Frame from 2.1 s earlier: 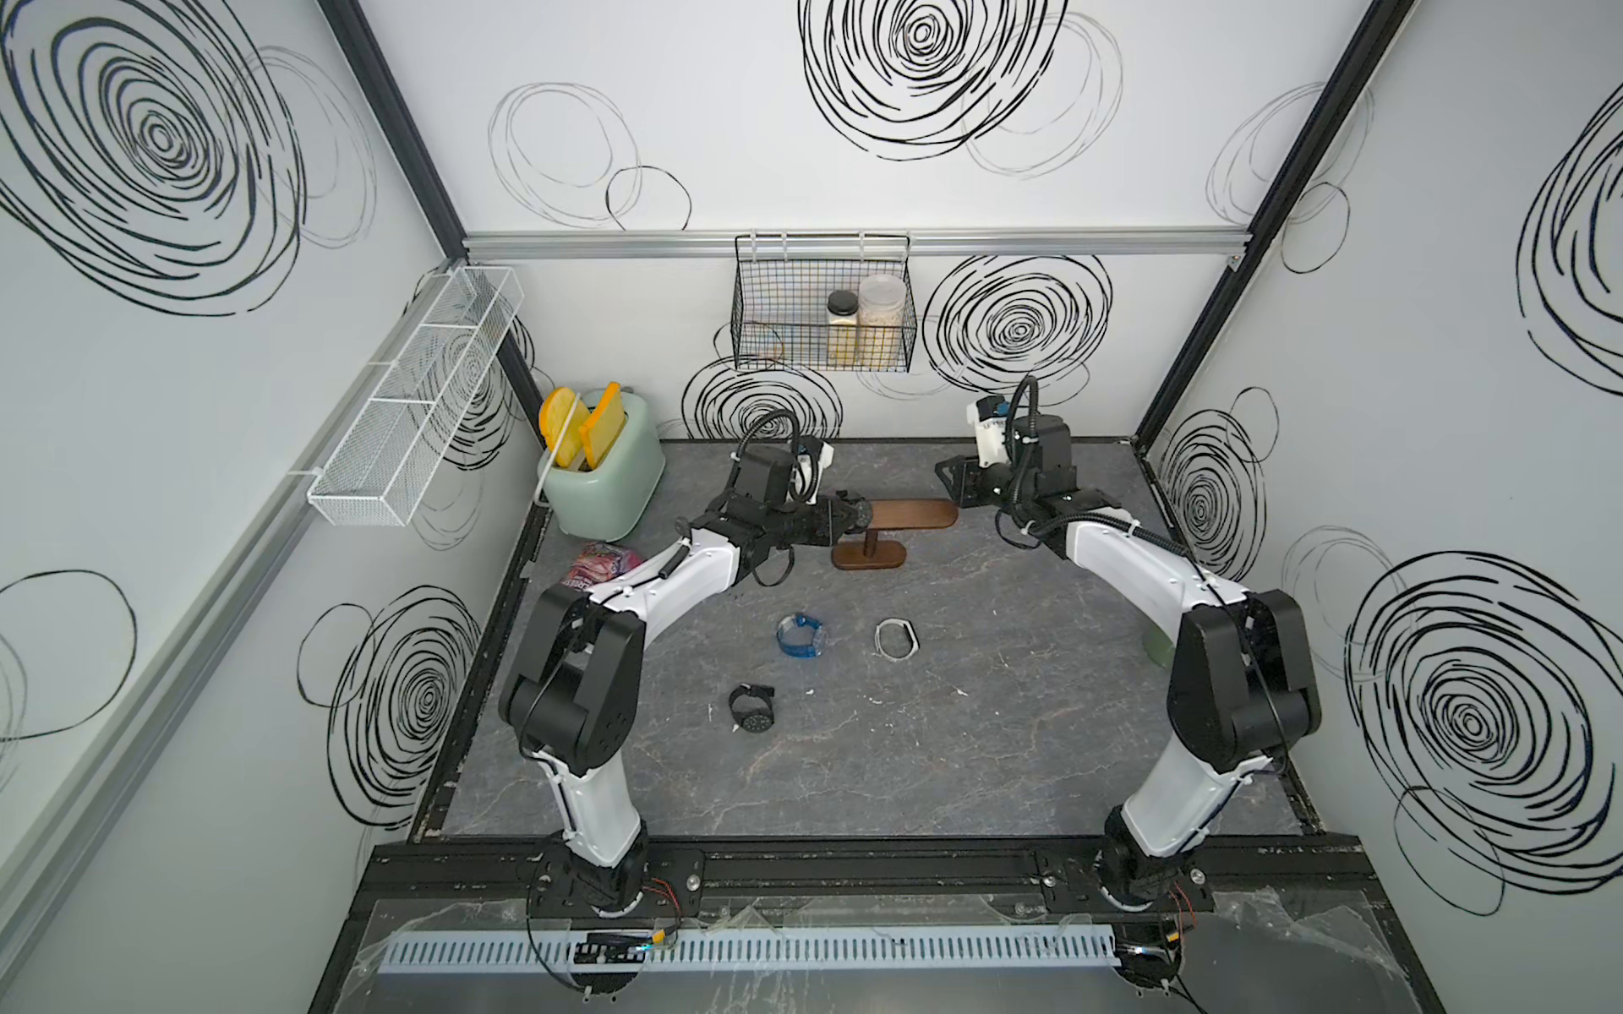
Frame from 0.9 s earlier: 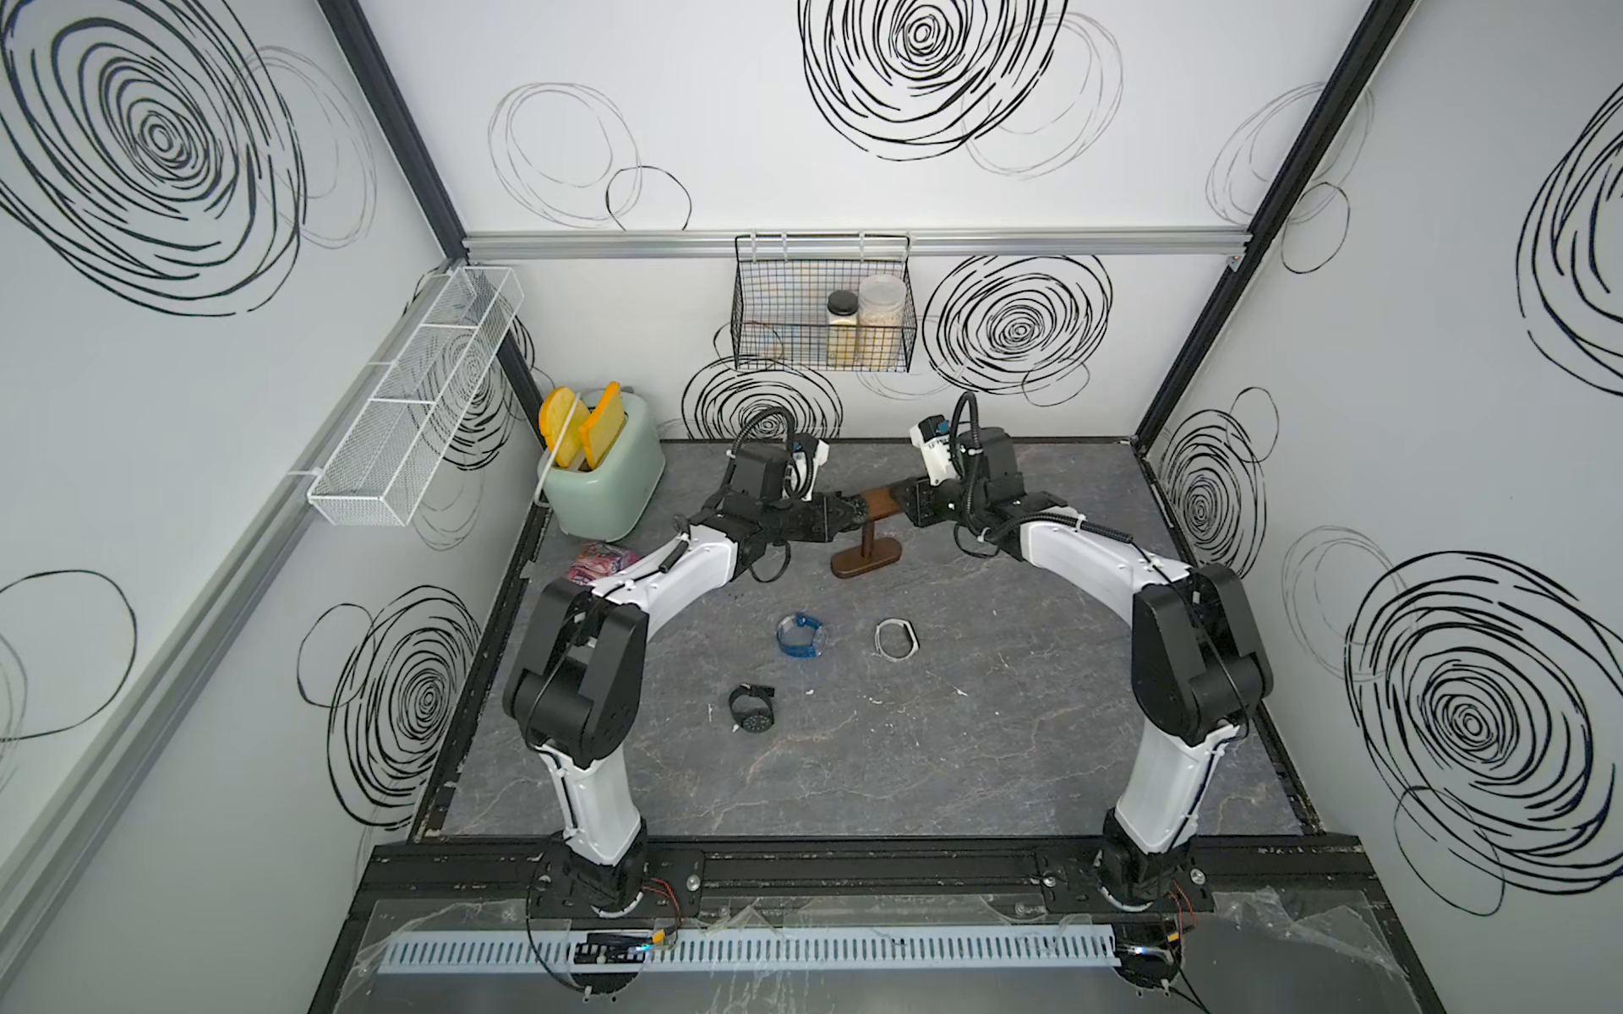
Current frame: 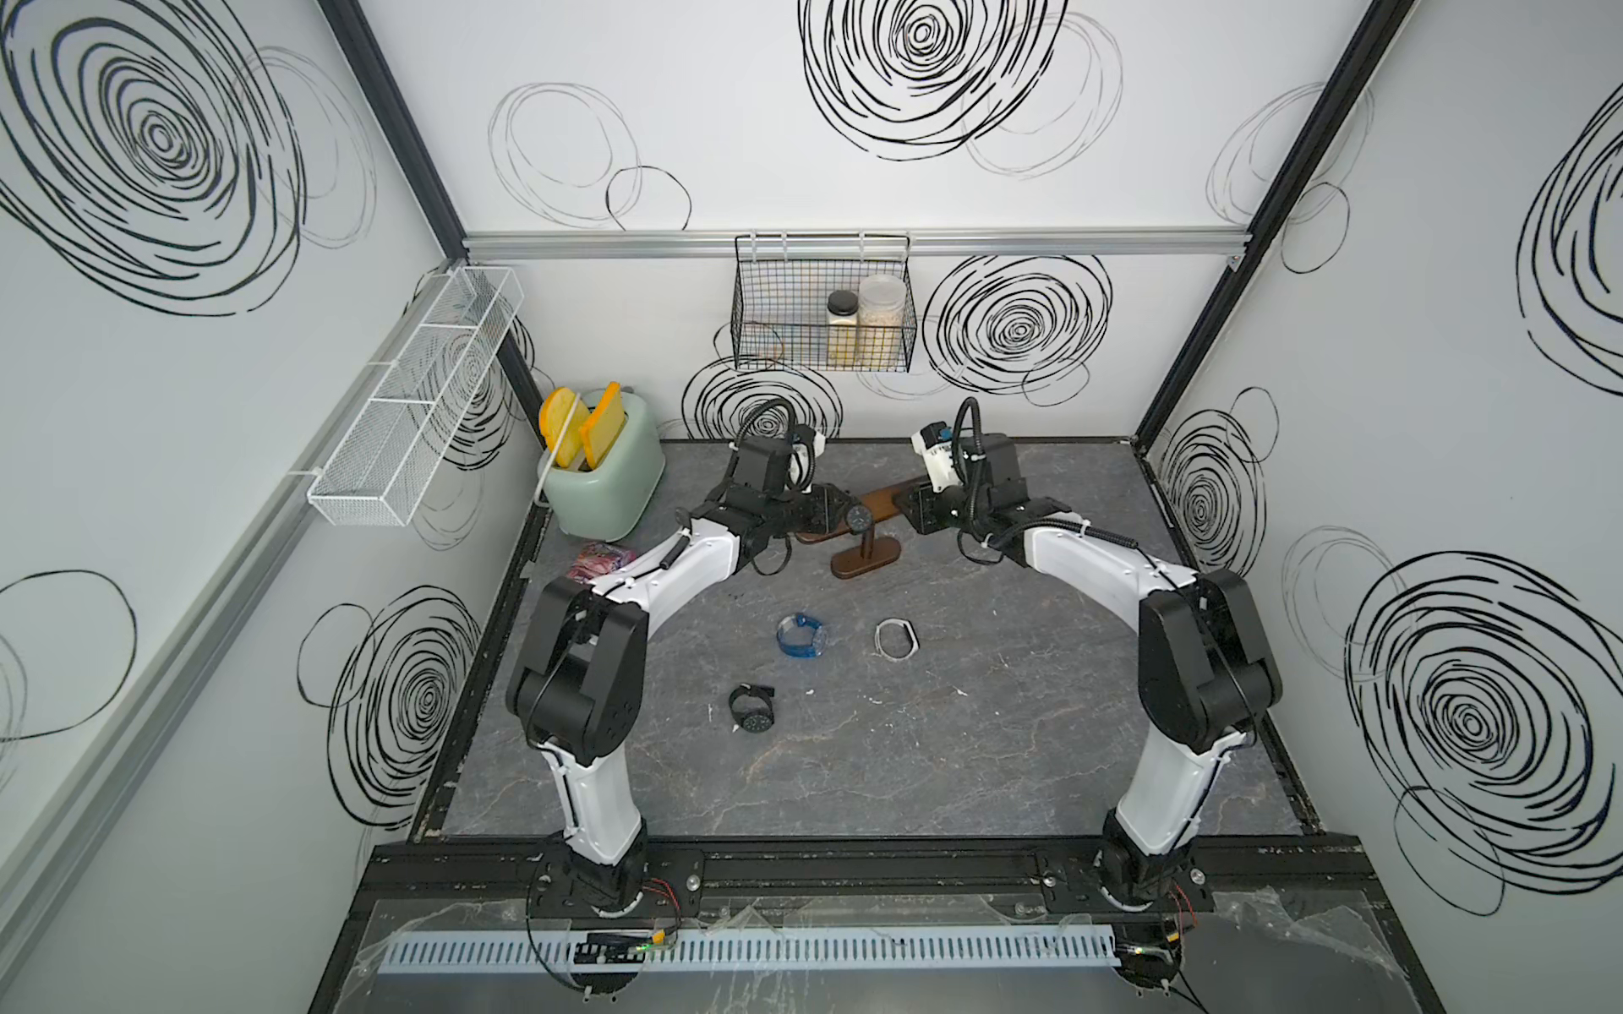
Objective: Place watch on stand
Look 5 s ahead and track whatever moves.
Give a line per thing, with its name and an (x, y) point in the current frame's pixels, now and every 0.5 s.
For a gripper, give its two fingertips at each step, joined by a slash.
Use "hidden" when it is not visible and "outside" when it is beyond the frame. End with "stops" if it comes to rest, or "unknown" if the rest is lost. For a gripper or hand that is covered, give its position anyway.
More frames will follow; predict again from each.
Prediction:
robot's left gripper: (838, 501)/(853, 502) (797, 523)/(822, 526) (788, 561)/(818, 566) (785, 554)/(816, 558) (775, 541)/(807, 544) (773, 519)/(805, 521) (757, 556)/(790, 558) (748, 667)/(780, 674) (804, 638)/(830, 645) (809, 632)/(833, 639) (819, 631)/(833, 634)
robot's right gripper: (893, 499)/(906, 496) (899, 492)/(916, 488) (909, 432)/(925, 429) (904, 455)/(919, 452) (906, 460)/(922, 458) (911, 469)/(926, 466) (951, 461)/(980, 458) (917, 624)/(956, 613) (919, 656)/(959, 646) stops

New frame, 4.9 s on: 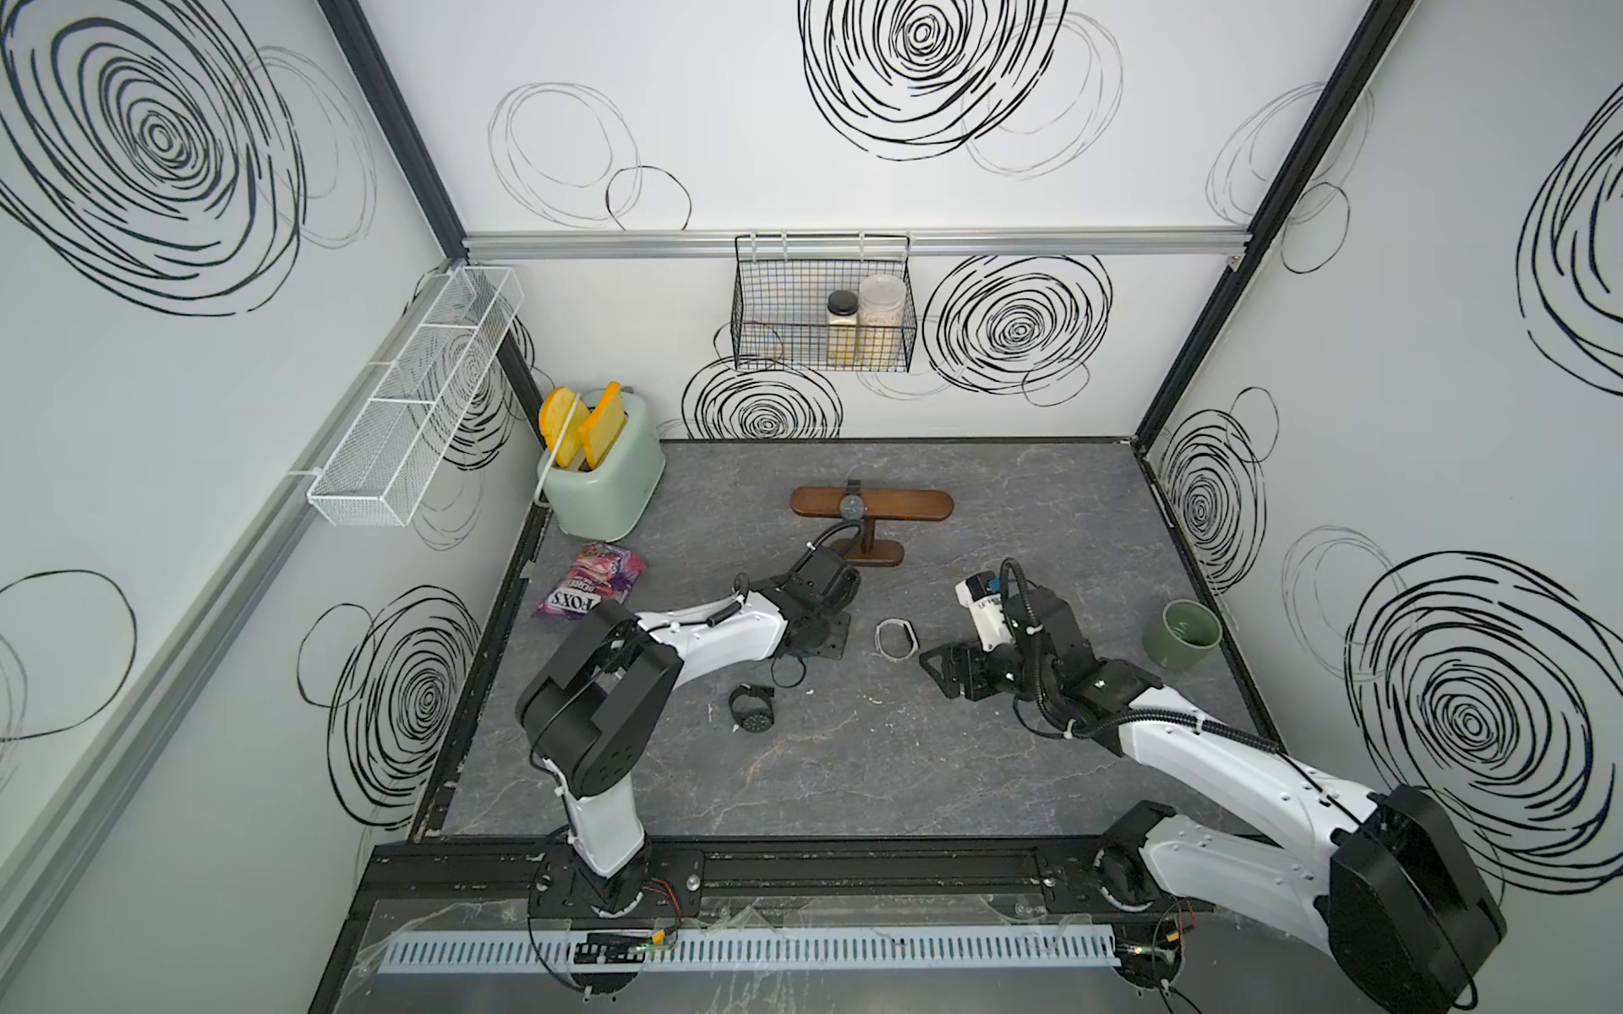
blue watch: hidden hidden hidden (792, 601) (800, 598) (804, 586) (804, 586) (800, 581) (798, 566) stops
robot's left gripper: (815, 630)/(833, 634) (823, 631)/(832, 633) (800, 591)/(809, 591) (785, 590)/(791, 590) (799, 581)/(803, 581) (797, 570)/(800, 569) (798, 568)/(801, 567) (797, 566)/(800, 565) (775, 554)/(795, 556) (772, 565)/(809, 577) (774, 564)/(812, 576)
robot's right gripper: (920, 661)/(959, 650) (916, 662)/(954, 651) (885, 594)/(918, 584) (874, 585)/(889, 575) (834, 605)/(844, 592) (812, 598)/(822, 585) (793, 584)/(802, 573) (793, 585)/(794, 583) (801, 560)/(804, 559) stops

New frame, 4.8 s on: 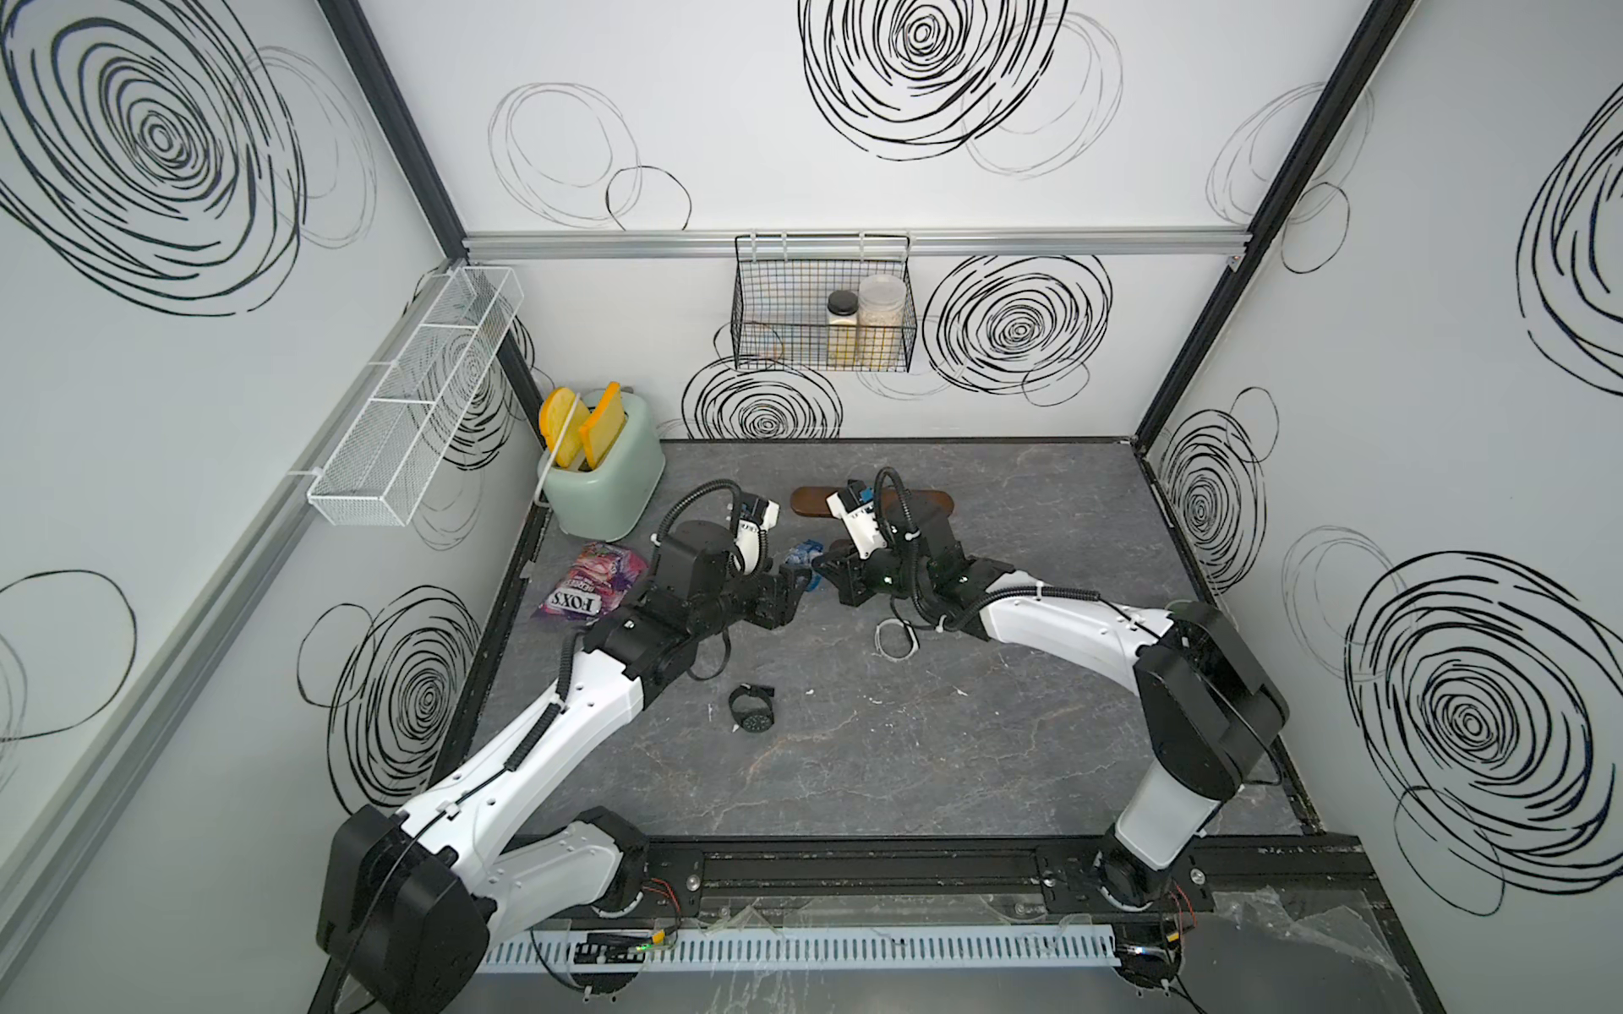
blue watch: (806, 560) (806, 560) (806, 558) (798, 545) (790, 532) hidden hidden hidden hidden hidden hidden
robot's left gripper: (772, 563)/(810, 575) (782, 557)/(818, 568) (788, 557)/(821, 567) (788, 558)/(812, 565) (775, 531)/(800, 536) (746, 498)/(771, 501) (754, 482)/(779, 486) (767, 484)/(791, 488) (781, 487)/(805, 492) (791, 488)/(815, 493) (799, 488)/(823, 494)
robot's right gripper: (813, 565)/(816, 563) (812, 566)/(815, 564) (812, 565)/(814, 564) (813, 565)/(816, 564) (825, 553)/(855, 537) (960, 492)/(988, 491) (951, 493)/(972, 494) (949, 492)/(969, 491) (946, 495)/(966, 495) stops

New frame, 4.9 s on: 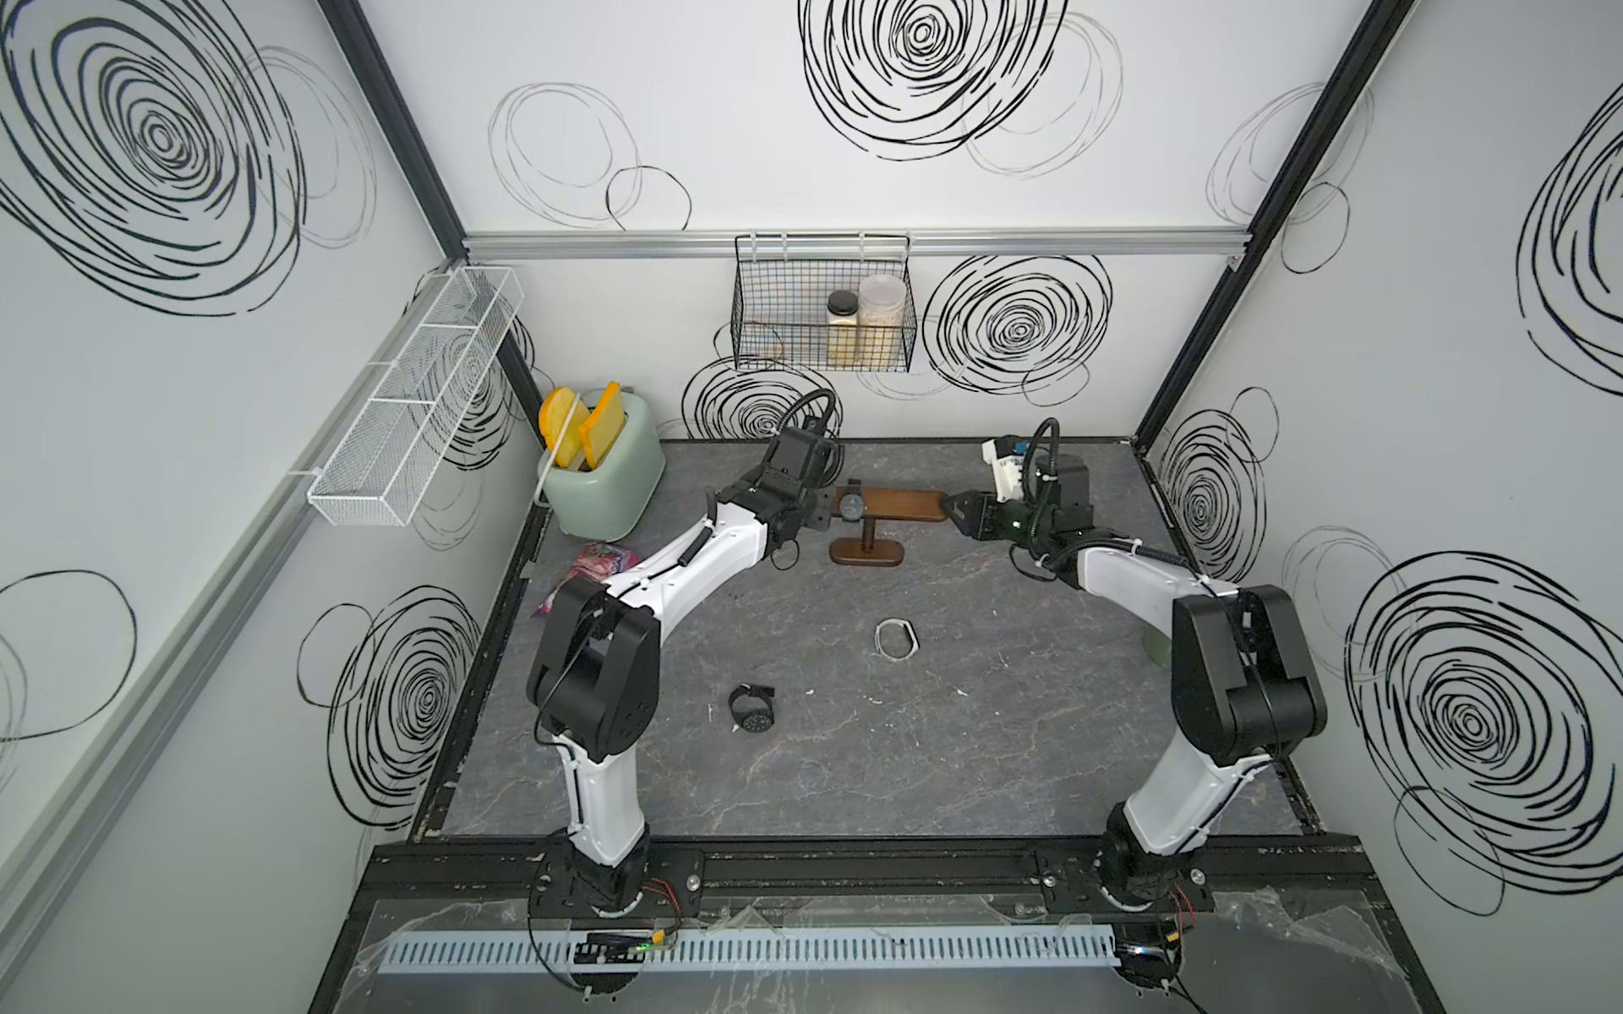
robot's left gripper: (797, 488)/(821, 494) (806, 489)/(830, 496) (810, 487)/(834, 494) (812, 487)/(838, 495) (809, 485)/(839, 494) (774, 508)/(807, 515) (765, 649)/(796, 668) (735, 591)/(779, 609) (609, 560)/(668, 544) (594, 566)/(652, 546) (593, 566)/(653, 547)
robot's right gripper: (940, 503)/(957, 503) (938, 504)/(954, 503) (938, 504)/(954, 504) (938, 504)/(954, 503) (938, 504)/(954, 503) (951, 507)/(986, 506) (907, 626)/(943, 615) (867, 691)/(900, 666) (793, 726)/(827, 696) (743, 723)/(772, 689) (752, 731)/(766, 704)

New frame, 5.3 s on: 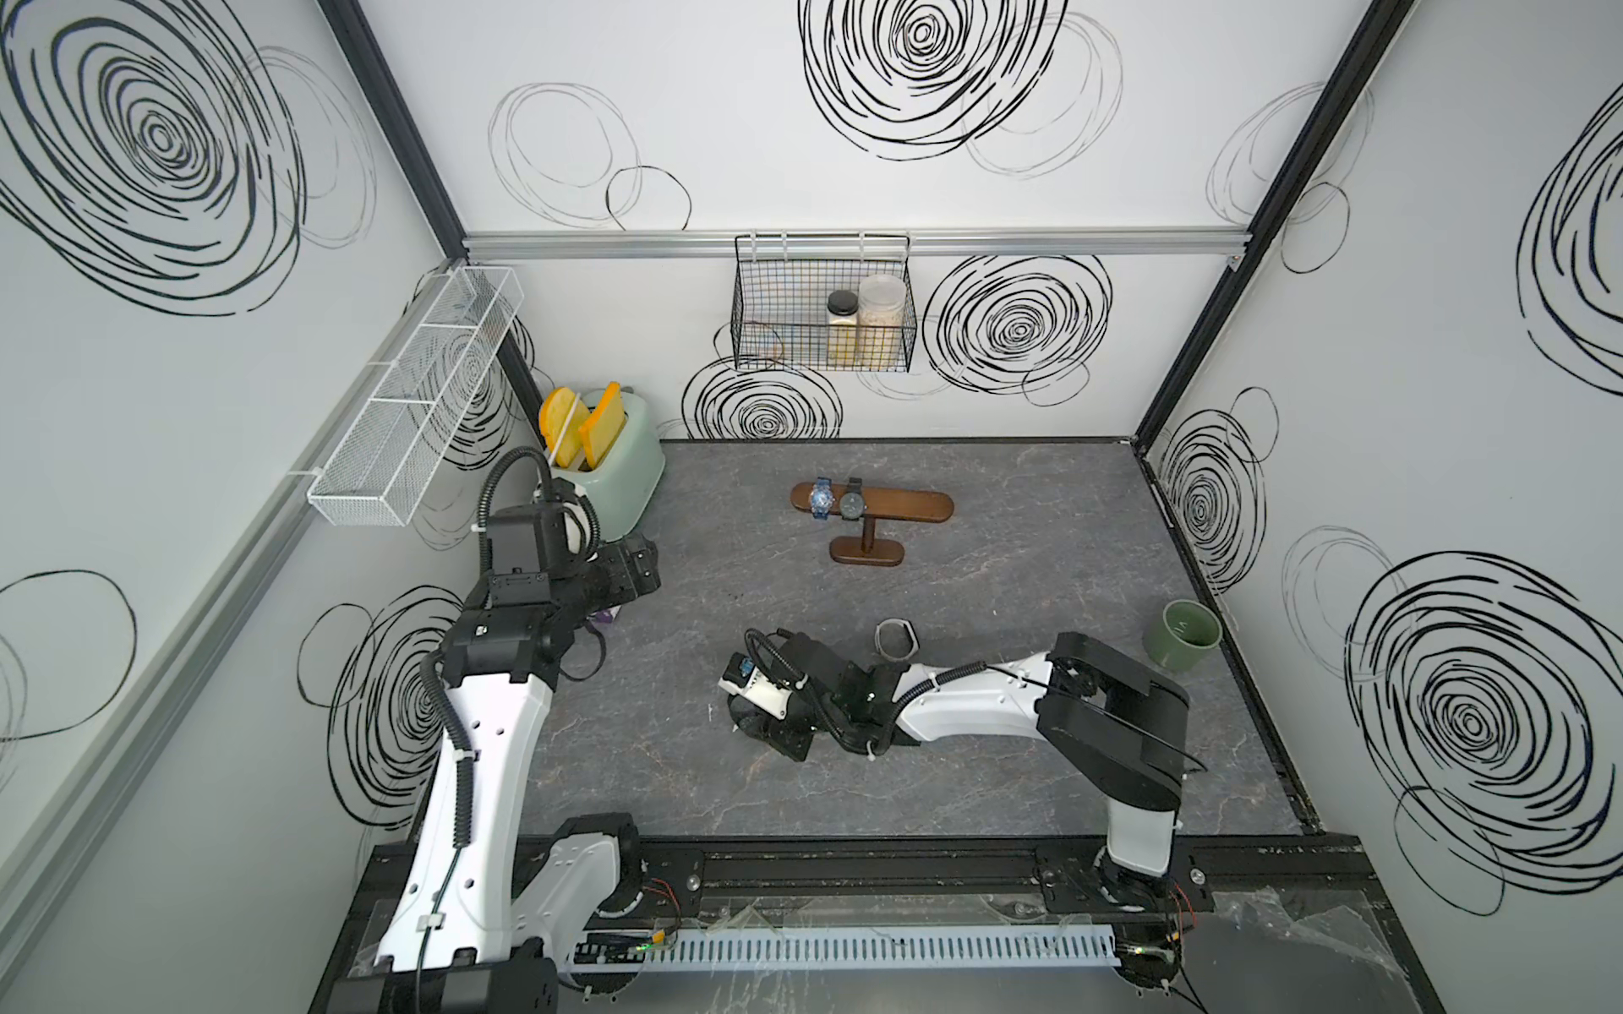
chunky black watch: (748, 712) (753, 712) hidden (806, 684) (809, 667) (809, 672) (809, 672) (809, 669) (804, 667) (787, 653) (767, 622)
robot's left gripper: (594, 569)/(654, 550) (594, 570)/(655, 551) (606, 570)/(665, 552) (683, 603)/(728, 598) (752, 631)/(790, 636) (768, 652)/(804, 659) (780, 663)/(814, 670) (790, 666)/(814, 671) (804, 668)/(807, 669) (786, 655)/(789, 655) (764, 613)/(767, 614)
robot's right gripper: (748, 732)/(759, 706) (750, 718)/(753, 712) (780, 698)/(780, 692) (827, 704)/(825, 699) (832, 687)/(828, 682) (838, 695)/(834, 690) (838, 695)/(834, 690) (832, 688)/(829, 684) (829, 687)/(822, 678) (845, 674)/(827, 637) (867, 566)/(910, 501)

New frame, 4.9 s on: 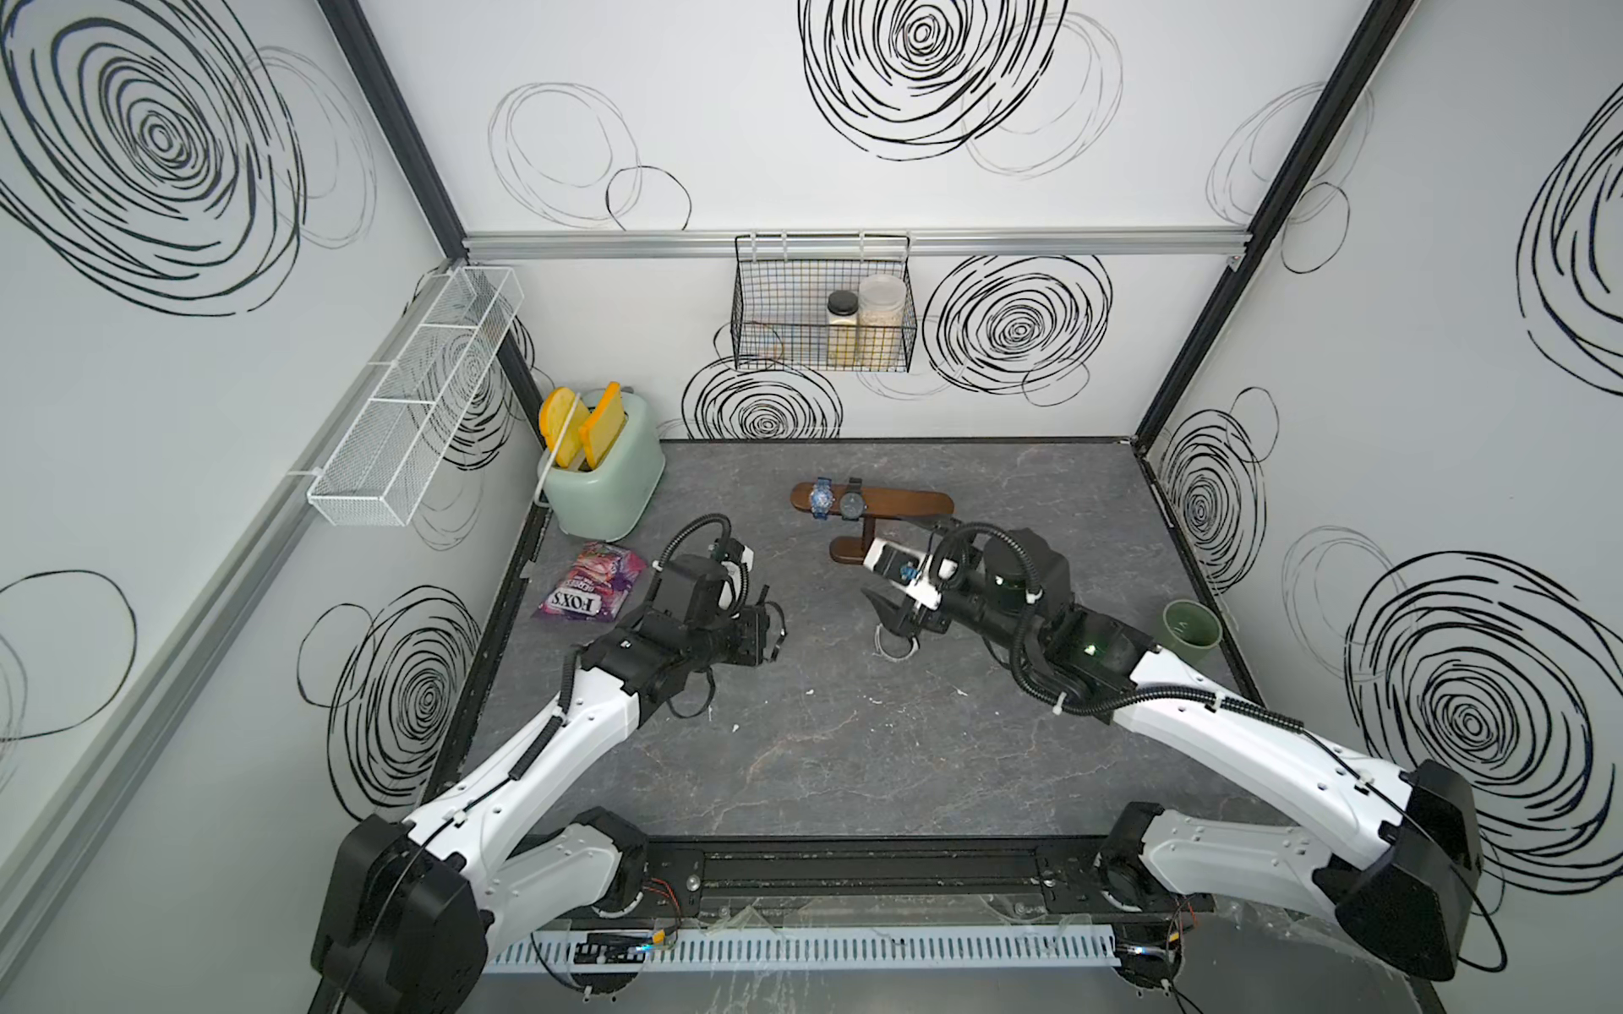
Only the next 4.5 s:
chunky black watch: (768, 626) (761, 596) (751, 596) stops
robot's left gripper: (764, 623)/(767, 623) (759, 592)/(761, 592) (749, 592)/(751, 592) (747, 586)/(750, 586) (751, 585)/(753, 585) (750, 597)/(753, 596) (737, 592)/(739, 592) (738, 590)/(740, 589) (747, 593)/(749, 592) (751, 595)/(752, 594)
robot's right gripper: (865, 588)/(900, 517) (847, 586)/(887, 536) (840, 596)/(876, 553) (846, 586)/(886, 554) (850, 602)/(890, 571) (842, 618)/(883, 583) (828, 641)/(874, 604) (828, 631)/(877, 597) (784, 628)/(834, 592) (749, 621)/(798, 587)

